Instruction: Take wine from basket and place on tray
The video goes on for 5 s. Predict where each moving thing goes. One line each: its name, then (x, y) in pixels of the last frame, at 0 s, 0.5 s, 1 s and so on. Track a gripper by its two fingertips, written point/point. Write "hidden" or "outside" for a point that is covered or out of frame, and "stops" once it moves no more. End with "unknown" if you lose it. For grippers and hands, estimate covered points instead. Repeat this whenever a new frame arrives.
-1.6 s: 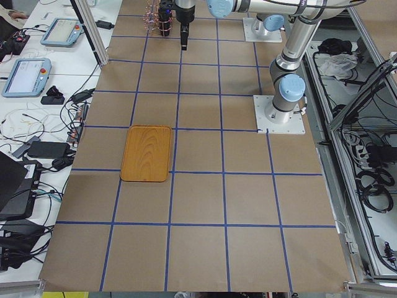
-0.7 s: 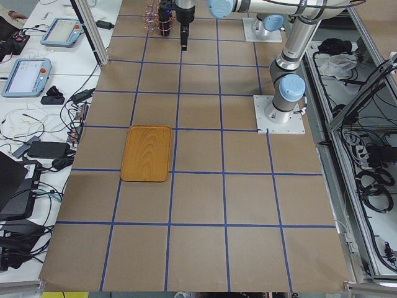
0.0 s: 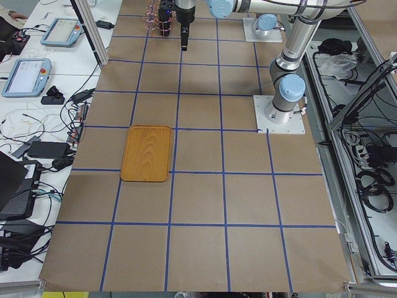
dark wine bottle: (166, 14) (166, 14) (166, 14) hidden hidden hidden hidden hidden (204, 40) (210, 52) (211, 54)
robot's left gripper: (185, 51)/(186, 38) (185, 51)/(186, 38) (185, 51)/(186, 38) (187, 52)/(187, 39) (187, 57)/(187, 45) (185, 70)/(185, 56) (185, 78)/(185, 64) stops
robot's right gripper: outside outside outside outside outside outside outside (196, 1)/outside (204, 28)/(206, 25) (212, 38)/(214, 35) (212, 39)/(214, 36)

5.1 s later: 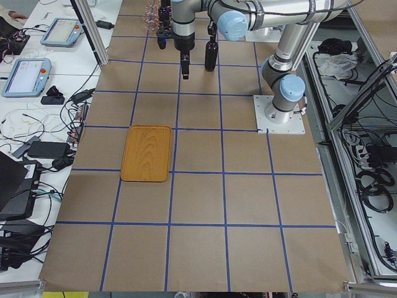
robot's left gripper: (186, 79)/(186, 65) (186, 79)/(186, 65) (186, 78)/(186, 64) (187, 78)/(187, 64) (187, 75)/(186, 61) (188, 54)/(189, 41) (200, 32)/(201, 21) (211, 30)/(212, 18) (211, 40)/(213, 30) (212, 42)/(214, 32) (213, 42)/(214, 35)
robot's right gripper: (212, 39)/(214, 36) (212, 40)/(214, 36) (209, 40)/(215, 31) (201, 26)/(205, 17) outside outside outside stops

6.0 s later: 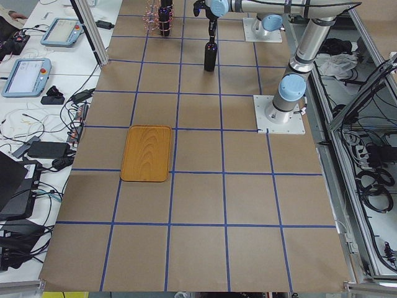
dark wine bottle: (211, 55) (195, 69) (179, 83) (164, 97) (154, 117) (147, 133) (144, 141) (142, 141) stops
robot's left gripper: (212, 39)/(213, 36) (197, 36)/(199, 32) (177, 50)/(179, 45) (163, 78)/(165, 72) (150, 104)/(153, 98) (144, 123)/(147, 117) (142, 128)/(145, 122) (140, 128)/(143, 122) (141, 124)/(149, 108) (158, 102)/(165, 86) (173, 66)/(177, 52)

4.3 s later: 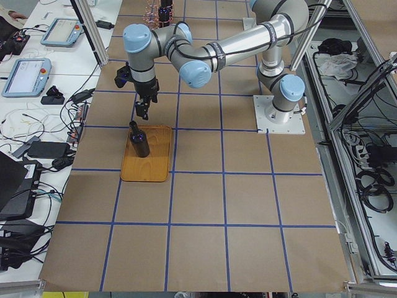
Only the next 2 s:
robot's left gripper: (148, 116)/(157, 100) (166, 84)/(172, 69) (179, 53)/(182, 39) (186, 38)/(189, 26) (188, 39)/(191, 27)

